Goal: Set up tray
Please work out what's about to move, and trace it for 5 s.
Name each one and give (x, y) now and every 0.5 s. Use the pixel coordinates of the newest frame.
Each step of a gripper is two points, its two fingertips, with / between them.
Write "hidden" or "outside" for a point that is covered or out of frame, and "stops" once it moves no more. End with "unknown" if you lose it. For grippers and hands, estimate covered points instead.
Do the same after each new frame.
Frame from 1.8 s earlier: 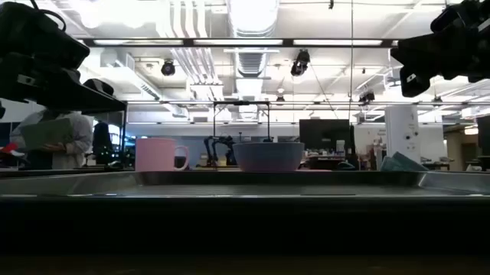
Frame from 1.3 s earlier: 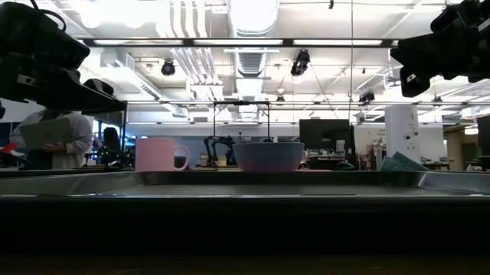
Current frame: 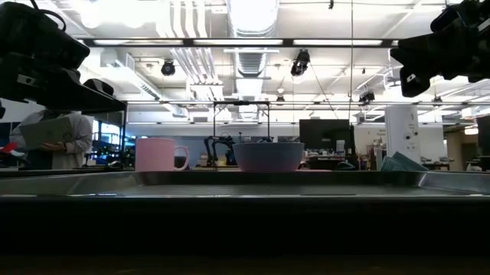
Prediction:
robot's left gripper: (119, 115)/(112, 114) (119, 115)/(112, 114) (120, 113)/(113, 112) (131, 77)/(129, 64) (136, 80)/(136, 68) (136, 79)/(136, 67) (136, 81)/(137, 69) (150, 65)/(152, 55) (162, 85)/(166, 84) (157, 108)/(159, 108) (160, 135)/(161, 136)
robot's right gripper: (396, 46)/(391, 52) (396, 46)/(390, 52) (396, 47)/(390, 52) (391, 31)/(386, 36) outside/(396, 3) (380, 36)/(378, 43) (372, 55)/(372, 61) (367, 70)/(367, 80) (361, 89)/(366, 113) (360, 88)/(366, 113) (360, 84)/(369, 105)

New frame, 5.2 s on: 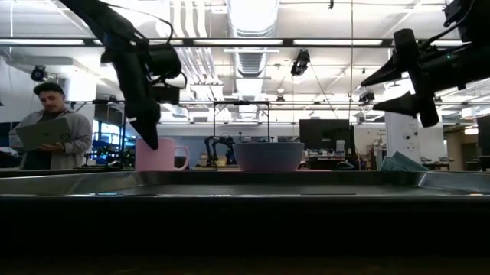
pink mug: (158, 155) (152, 156) (159, 129) (154, 125) (149, 121) (170, 147) (176, 147) (177, 151) stops
robot's left gripper: (158, 145)/(158, 147) (155, 152)/(155, 153) (163, 123)/(163, 123) (176, 93)/(176, 93) (179, 118)/(179, 118) (201, 151)/(201, 151) (194, 145)/(206, 143) (197, 129)/(220, 125) (182, 81)/(202, 79) (151, 82)/(169, 71) (118, 112)/(133, 99)
robot's right gripper: (361, 86)/(371, 106) (361, 85)/(371, 106) (361, 85)/(371, 106) (360, 81)/(366, 105) (363, 80)/(368, 106) (364, 83)/(369, 109) (365, 86)/(369, 110) (365, 87)/(370, 111) (368, 91)/(373, 117) (347, 111)/(359, 128) (310, 111)/(322, 128)

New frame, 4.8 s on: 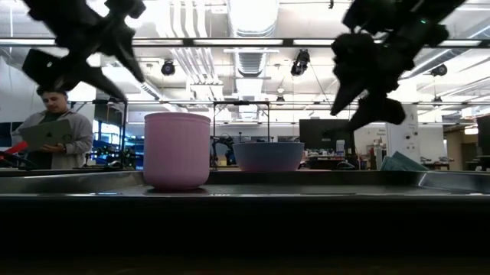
blue-grey bowl: (269, 157) (269, 157) (269, 157) (269, 157) (269, 157) (269, 157) (268, 157) (267, 157) (265, 157) (258, 157) (243, 152)
coral plate: (279, 173) (279, 173) (279, 173) (279, 173) (279, 173) (279, 173) (278, 173) (278, 173) (275, 173) (269, 172) (260, 162)
robot's left gripper: (130, 100)/(145, 86) (108, 125)/(124, 113) (105, 129)/(120, 117) (106, 129)/(120, 117) (113, 124)/(127, 111) (113, 125)/(126, 112) (112, 128)/(125, 115) (115, 125)/(128, 112) stops
robot's right gripper: (330, 114)/(342, 130) (263, 117)/(278, 135) (207, 125)/(225, 145) (216, 140)/(234, 152) (212, 138)/(230, 147) (285, 135)/(302, 142) (311, 145)/(332, 157) (311, 172)/(329, 180) (306, 174)/(321, 180) (311, 179)/(313, 179) (296, 151)/(296, 151)

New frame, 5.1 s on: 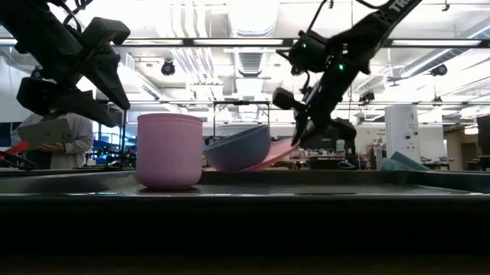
blue-grey bowl: (238, 149) (223, 155) (234, 159) stops
coral plate: (259, 158) (264, 152) (283, 140) (309, 118) (360, 45) (358, 53) (345, 164) (308, 179) (301, 182) stops
robot's left gripper: (116, 125)/(129, 112) (116, 125)/(129, 112) (116, 124)/(129, 111) (117, 124)/(130, 111) (120, 121)/(133, 107) (123, 118)/(136, 104) stops
robot's right gripper: (293, 145)/(293, 145) (298, 134)/(298, 134) (310, 109)/(310, 109) (336, 83)/(336, 83) (374, 48)/(374, 48) (356, 77)/(356, 78) (344, 170)/(344, 170) (325, 155)/(336, 166) (306, 98)/(308, 113) (253, 108)/(249, 104) (240, 145)/(235, 138)

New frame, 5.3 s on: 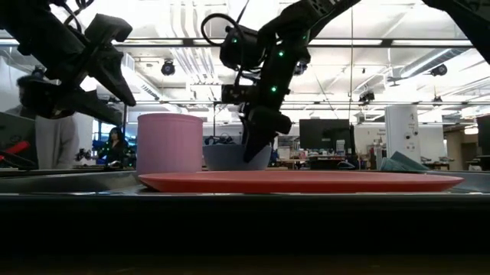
blue-grey bowl: (237, 160) (248, 134) (274, 70) (281, 93) (288, 117) (296, 125) (303, 128) (311, 131) stops
teal cloth napkin: (401, 164) (401, 164) (401, 164) (401, 164) (401, 164) (401, 164) (401, 164) (401, 164) (400, 164) (395, 164) (388, 161)
robot's right gripper: (246, 159)/(243, 153) (251, 149)/(251, 149) (307, 60)/(307, 60) (366, 85)/(365, 85) (370, 94)/(355, 95) (390, 80)/(347, 87) (372, 99)/(366, 105) (356, 145)/(370, 148) (358, 178)/(372, 178) (347, 180)/(356, 181) (350, 180)/(350, 180)

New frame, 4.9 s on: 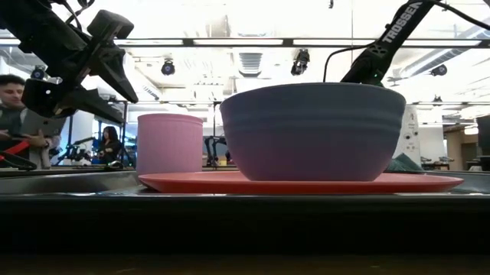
teal cloth napkin: (390, 164) (376, 137) (378, 82) (439, 88) (450, 133) (460, 170) (466, 176) (471, 182) stops
robot's left gripper: (124, 120)/(137, 105) (123, 121)/(136, 106) (119, 128)/(131, 114) (117, 130)/(130, 117) (115, 133)/(127, 121) stops
robot's right gripper: (352, 183)/(352, 183) (336, 123)/(336, 123) (361, 44)/(361, 45) (407, 51)/(407, 51) (432, 113)/(433, 114) (438, 173)/(445, 176) (432, 162)/(444, 167) (457, 148)/(480, 156) outside (471, 162)/(484, 161) (477, 188)/(487, 184)

